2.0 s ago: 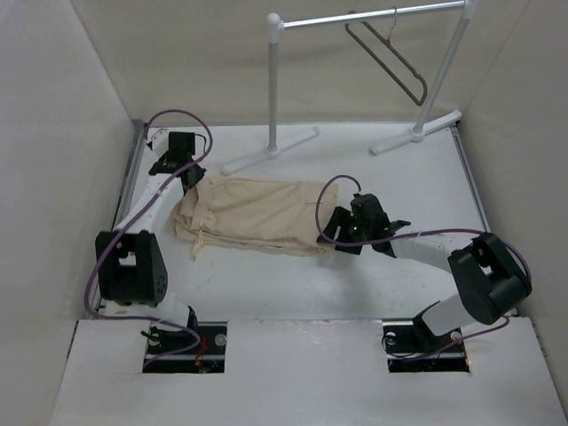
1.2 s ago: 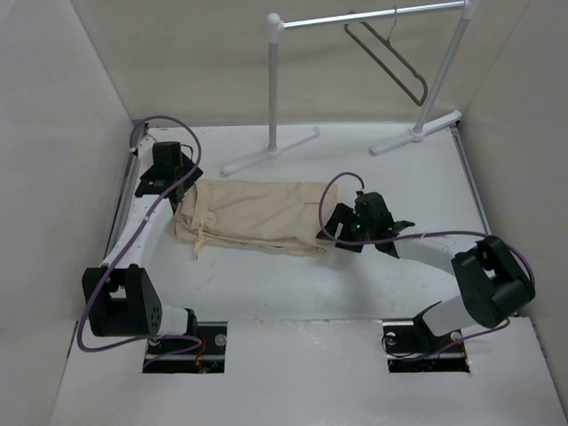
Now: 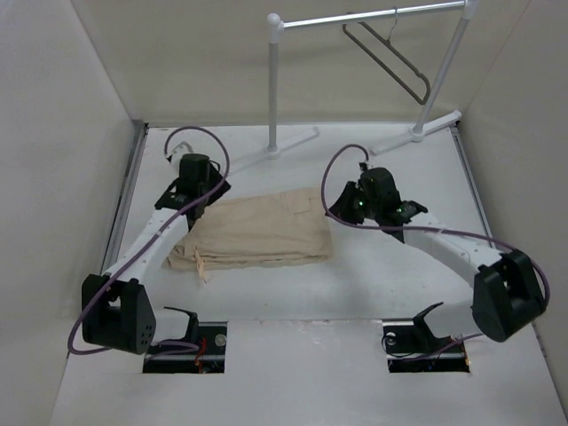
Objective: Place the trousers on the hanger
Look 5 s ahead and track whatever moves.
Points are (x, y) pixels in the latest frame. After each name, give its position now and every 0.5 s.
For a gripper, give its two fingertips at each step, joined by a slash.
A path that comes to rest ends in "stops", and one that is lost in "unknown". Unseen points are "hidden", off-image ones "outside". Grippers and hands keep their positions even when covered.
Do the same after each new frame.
grey hanger: (389, 59) (389, 59) (389, 58) (389, 58) (389, 58) (385, 57) (382, 51) (395, 46) (381, 95) (355, 161) (357, 182)
robot's left gripper: (213, 192)/(224, 183) (201, 254)/(209, 244) (201, 235)/(215, 218) (258, 201)/(263, 199) (283, 211)/(288, 211) (279, 210)/(285, 210) (277, 214)/(282, 213) (275, 214)/(283, 212) (285, 185)/(298, 182) (338, 172)/(348, 169) (350, 181)/(362, 179)
robot's right gripper: (326, 214)/(327, 214) (311, 209)/(311, 209) (309, 188)/(319, 196) (333, 99)/(334, 99) (416, 61)/(442, 69) (404, 80)/(421, 81) (388, 80)/(388, 80) (410, 66)/(411, 66) (396, 110)/(397, 110) (364, 188)/(365, 188) (367, 203)/(367, 203)

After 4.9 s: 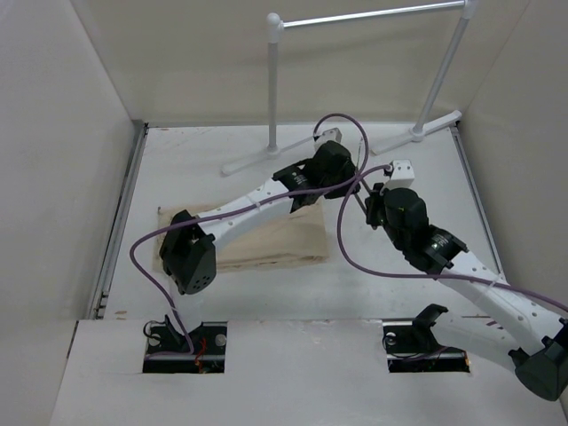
grey hanger: (358, 180) (354, 191) (354, 192) (350, 192) (338, 195) (325, 205) (323, 220) (324, 223) (318, 220) stops
robot's left gripper: (348, 189)/(359, 186) (351, 166)/(363, 166) (347, 173)/(351, 173) (342, 175)/(346, 175) (333, 182)/(337, 181) (324, 183)/(325, 183) (320, 200)/(321, 199) (313, 204)/(314, 204) (305, 203)/(306, 202) (302, 207)/(303, 206) (302, 208)/(303, 207)
robot's right gripper: (367, 198)/(367, 198) (363, 206)/(364, 206) (361, 207)/(362, 207) (356, 209)/(360, 208) (348, 209)/(369, 206) (352, 211)/(367, 208) (341, 209)/(343, 209) (333, 209)/(336, 210) (320, 222)/(326, 224) (314, 225)/(325, 228) (321, 234)/(329, 237)

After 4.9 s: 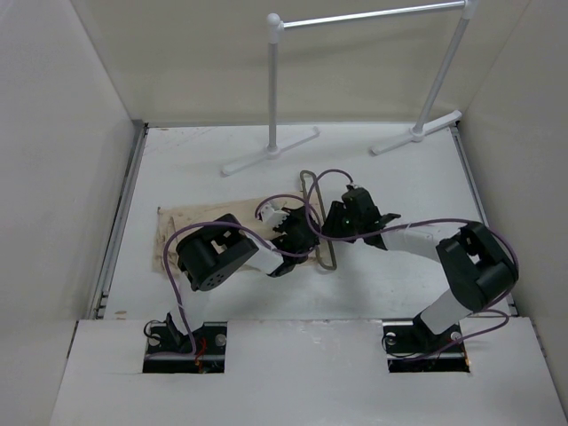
beige trousers: (244, 234) (244, 234) (237, 235) (215, 240) (215, 240) (226, 240) (262, 240) (279, 243) (292, 246) (301, 246) (302, 247)
grey hanger: (316, 222) (315, 222) (307, 223) (286, 226) (287, 227) (285, 228) (274, 230) (277, 234) (288, 233) (300, 229) (299, 231)
robot's left gripper: (303, 207)/(304, 207) (301, 208)/(302, 208) (294, 211)/(295, 210) (272, 213)/(272, 212) (273, 214)/(274, 213) (275, 213)/(276, 212) (260, 216)/(261, 215) (257, 218)/(258, 217) (284, 210)/(285, 209) (293, 209)/(294, 208) (294, 212)/(295, 211)
robot's right gripper: (320, 232)/(331, 235) (320, 236)/(327, 238) (325, 230)/(325, 230) (313, 225)/(320, 227) (291, 241)/(297, 242) (299, 228)/(299, 228) (348, 217)/(348, 217) (361, 225)/(361, 225) (350, 220)/(359, 223) (287, 252)/(299, 253) (282, 252)/(288, 253)

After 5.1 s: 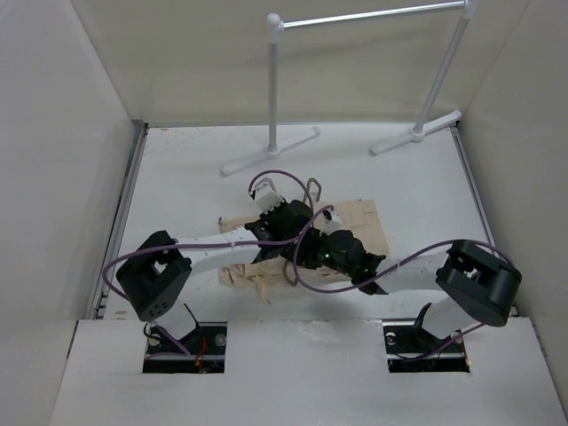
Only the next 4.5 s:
beige trousers: (303, 247) (304, 233) (329, 209) (374, 164) (365, 133) (369, 116) (384, 104) (390, 96) stops
grey hanger: (299, 232) (305, 213) (336, 181) (381, 117) (378, 80) (386, 65) (401, 53) (402, 49) (402, 43) (404, 42)
robot's left gripper: (294, 213)/(296, 212) (275, 203)/(298, 182) (252, 183)/(278, 164) (225, 180)/(252, 161) (238, 198)/(266, 183) (249, 205)/(277, 192) (252, 206)/(280, 193) (247, 204)/(274, 189) (233, 199)/(260, 182) (228, 210)/(258, 195)
robot's right gripper: (281, 252)/(285, 253) (290, 237)/(291, 238) (313, 213)/(315, 214) (359, 138)/(360, 140) (356, 89)/(356, 93) (365, 66)/(366, 70) (379, 57)/(379, 61) (385, 49)/(384, 72) (394, 75)/(397, 99) (361, 200)/(377, 216)

